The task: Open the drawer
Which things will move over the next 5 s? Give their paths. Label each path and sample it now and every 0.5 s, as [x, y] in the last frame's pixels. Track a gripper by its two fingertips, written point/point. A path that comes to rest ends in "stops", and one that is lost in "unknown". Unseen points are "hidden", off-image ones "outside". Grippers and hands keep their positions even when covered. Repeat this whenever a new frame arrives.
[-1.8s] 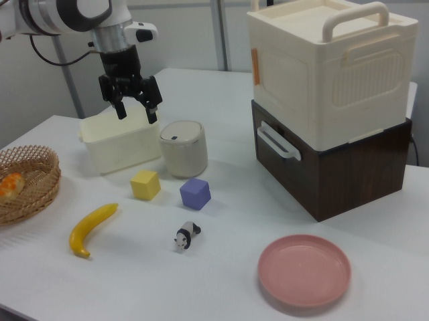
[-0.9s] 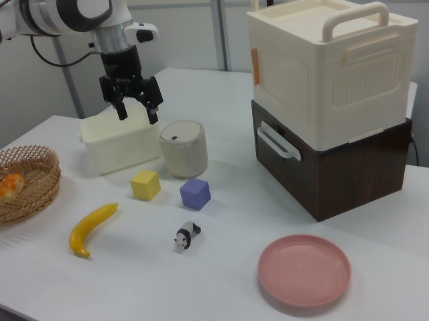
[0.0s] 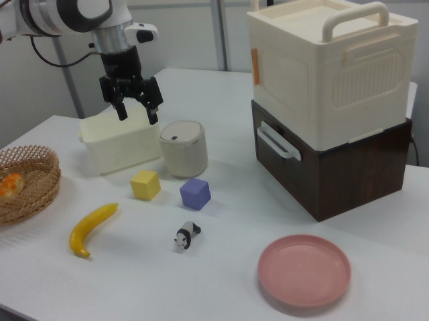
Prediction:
gripper: [154, 123]/[126, 120] [154, 123]/[126, 120] [153, 124]/[126, 121] [156, 126]/[128, 123] [164, 129]/[135, 127] [179, 133]/[148, 136] [197, 132]/[166, 138] [211, 132]/[181, 140] [228, 132]/[199, 144] [263, 139]/[237, 158] [278, 135]/[255, 158]

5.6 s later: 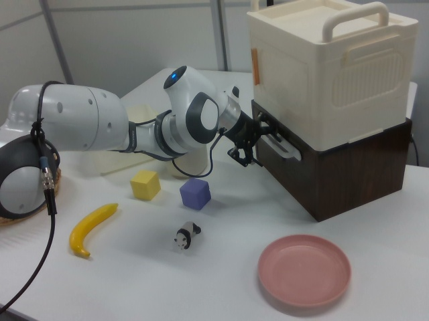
dark wooden drawer with white handle: [313, 132] [313, 132] [313, 132] [313, 132] [313, 132] [313, 132] [313, 132] [312, 132] [306, 135] [297, 139] [287, 143]
gripper: [279, 142]/[262, 164] [277, 134]/[260, 156] [276, 132]/[259, 153] [270, 136]/[258, 151] [270, 138]/[258, 152] [271, 139]/[261, 153] [272, 141]/[267, 148] [272, 142]/[269, 146] [268, 144]/[264, 148] [254, 149]/[251, 153] [245, 153]/[241, 157]

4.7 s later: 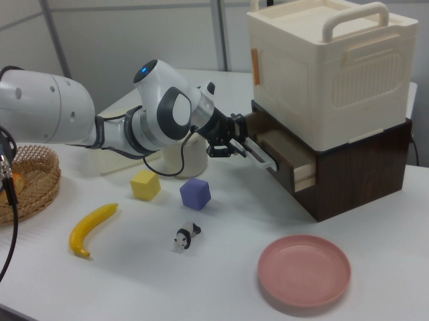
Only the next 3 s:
dark wooden drawer with white handle: [293, 140] [284, 144] [274, 148] [271, 149] stops
gripper: [249, 151]/[246, 155] [242, 154]/[239, 158] [231, 159]/[227, 163] [228, 153]/[212, 166] [194, 137]/[164, 150] [159, 128]/[129, 131] [144, 124]/[115, 122]

